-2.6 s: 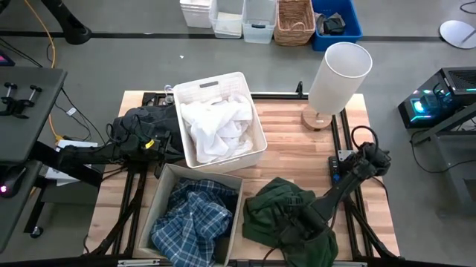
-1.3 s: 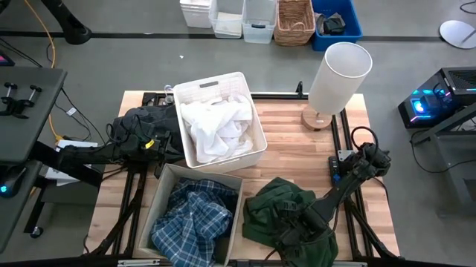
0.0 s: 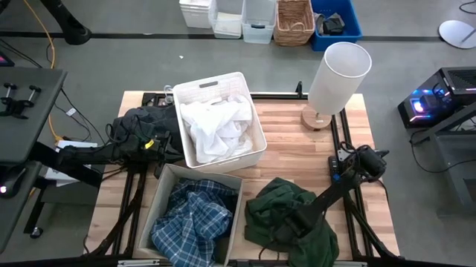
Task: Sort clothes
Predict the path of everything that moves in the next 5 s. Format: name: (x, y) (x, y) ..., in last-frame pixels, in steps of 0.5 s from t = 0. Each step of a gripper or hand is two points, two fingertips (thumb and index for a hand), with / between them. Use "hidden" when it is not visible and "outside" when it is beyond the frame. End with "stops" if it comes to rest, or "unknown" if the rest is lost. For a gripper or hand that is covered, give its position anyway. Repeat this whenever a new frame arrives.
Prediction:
green garment: (290, 222) (265, 197) (217, 170) (179, 193) (197, 214) stops
white plastic basket: (219, 122) (219, 122) (219, 122) (219, 122) (219, 122) (219, 122) (223, 122) (239, 123) (259, 131) (277, 137) (278, 138)
left gripper: (187, 157)/(187, 155) (187, 157)/(187, 155) (187, 157)/(187, 155) (187, 157)/(187, 155) (187, 157)/(187, 155) (187, 157)/(187, 155) (187, 157)/(187, 155) (187, 157)/(187, 155) (187, 157)/(187, 155) (183, 156)/(183, 154) (166, 150)/(167, 147)
right gripper: (283, 231)/(286, 234) (266, 192)/(268, 194) (240, 163)/(241, 167) (202, 180)/(206, 188) (212, 190)/(222, 206) (232, 141)/(240, 152) (253, 129)/(261, 133) (273, 135)/(276, 137) (294, 151)/(297, 152) (307, 160)/(311, 161) (301, 146)/(309, 148)
human hand: outside outside outside outside outside outside outside outside outside (446, 213)/(450, 205) (409, 126)/(410, 128)

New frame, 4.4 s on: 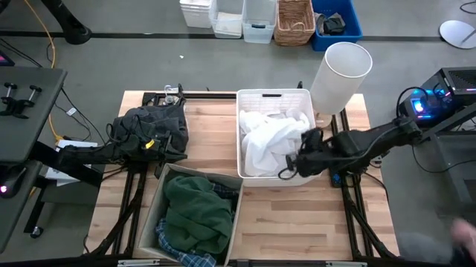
dark gray garment: (150, 133) (150, 133) (150, 133) (150, 133) (150, 133) (150, 133) (151, 134) (156, 129) (182, 97) (194, 101) (186, 156)
left gripper: (187, 157)/(187, 155) (170, 151)/(170, 148) (152, 145)/(154, 142) (155, 130)/(168, 125) (157, 124)/(176, 116) (158, 131)/(177, 120) (162, 129)/(173, 122) (165, 118)/(167, 116) (163, 76)/(164, 73) (165, 68)/(165, 64) (174, 110)/(173, 107)
right gripper: (309, 162)/(312, 163) (302, 148)/(310, 151) (295, 134)/(308, 138) (283, 119)/(292, 131) (275, 111)/(282, 126) (274, 112)/(282, 127) (273, 112)/(281, 128) (272, 112)/(280, 127) (273, 110)/(280, 126) (275, 108)/(282, 123) (279, 104)/(286, 117)
human hand: (453, 231)/(457, 221) (416, 144)/(418, 143) (380, 56)/(379, 65) outside outside outside outside outside outside outside outside

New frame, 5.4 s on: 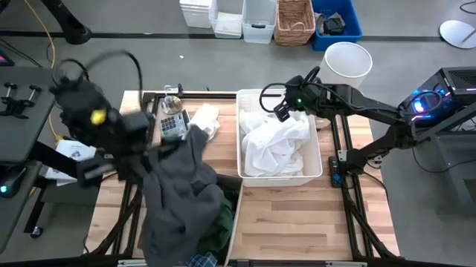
dark gray garment: (179, 200) (186, 203) (193, 206) (197, 213) (196, 218) stops
left gripper: (181, 144)/(180, 141) (190, 177)/(190, 174) (198, 210)/(200, 208) (194, 232)/(197, 230) (196, 228)/(204, 224) (199, 221)/(213, 214) (191, 191)/(208, 182) (187, 141)/(202, 128) (192, 128)/(208, 114) (194, 127)/(206, 117) (202, 118)/(207, 113)
right gripper: (282, 102)/(289, 113) (286, 118)/(293, 128) (290, 134)/(297, 143) (293, 142)/(301, 150) (295, 142)/(302, 150) (295, 141)/(303, 149) (295, 142)/(302, 150) (292, 139)/(300, 147) (287, 129)/(295, 138) (284, 119)/(292, 130) (285, 120)/(293, 130)

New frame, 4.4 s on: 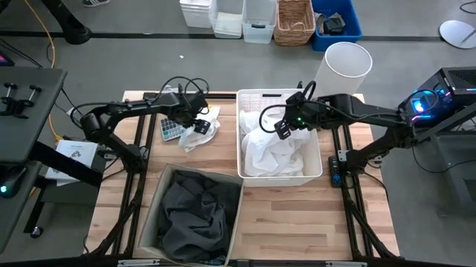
dark gray garment: (196, 217) (196, 217) (196, 217) (196, 217) (196, 217) (196, 217) (196, 217) (193, 214) (190, 208) (187, 204) (187, 203)
white sock: (200, 128) (203, 124) (228, 103) (267, 98) (275, 132) (271, 137) stops
gray fabric bin: (192, 217) (192, 217) (192, 217) (192, 217) (192, 217) (192, 217) (192, 217) (189, 212) (186, 206) (183, 202) (183, 201)
left gripper: (193, 128)/(205, 117) (201, 120)/(207, 114) (223, 103)/(224, 100) (255, 104)/(257, 98) (249, 142)/(256, 131) (209, 164)/(220, 156) (194, 190)/(206, 182) (192, 184)/(197, 181) (188, 178)/(191, 175) (184, 170)/(187, 167) (187, 146)/(187, 143)
right gripper: (284, 119)/(292, 130) (285, 120)/(293, 130) (294, 117)/(302, 127) (309, 113)/(318, 123) (312, 114)/(320, 124) stops

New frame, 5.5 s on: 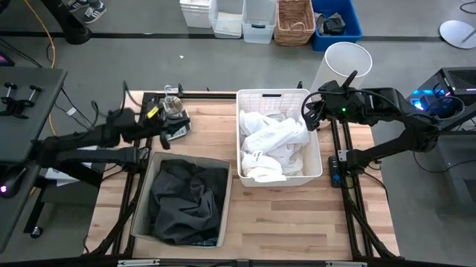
dark gray garment: (187, 202) (187, 202) (188, 203) (188, 204) (187, 209) (186, 214) (185, 220) stops
gray fabric bin: (183, 200) (183, 200) (183, 201) (184, 202) (183, 207) (183, 213) (182, 220) stops
left gripper: (189, 122)/(187, 119) (187, 128)/(186, 125) (183, 128)/(181, 125) (179, 120)/(176, 118) (183, 131)/(181, 129) (189, 146)/(188, 144) (195, 162)/(195, 159) (194, 163)/(194, 161) (194, 162)/(194, 160) (190, 159)/(190, 156) (188, 157)/(188, 155)
right gripper: (313, 114)/(321, 125) (312, 113)/(321, 123) (312, 113)/(321, 124) (312, 114)/(321, 124) (312, 114)/(321, 125) (312, 114)/(321, 125) (312, 114)/(321, 125) (303, 127)/(306, 131) (311, 129)/(312, 132) (322, 138)/(322, 140) (324, 146)/(324, 148)

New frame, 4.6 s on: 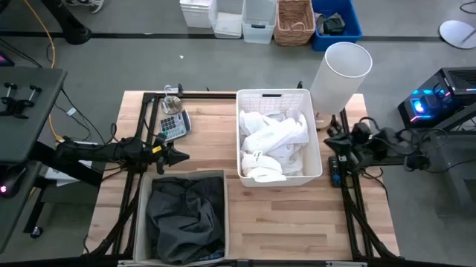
white plastic basket: (278, 138) (278, 138) (266, 137) stops
white sock: (271, 138) (271, 138) (260, 137) stops
right gripper: (324, 140)/(324, 142) (324, 148)/(324, 150) (304, 157)/(305, 159) stops

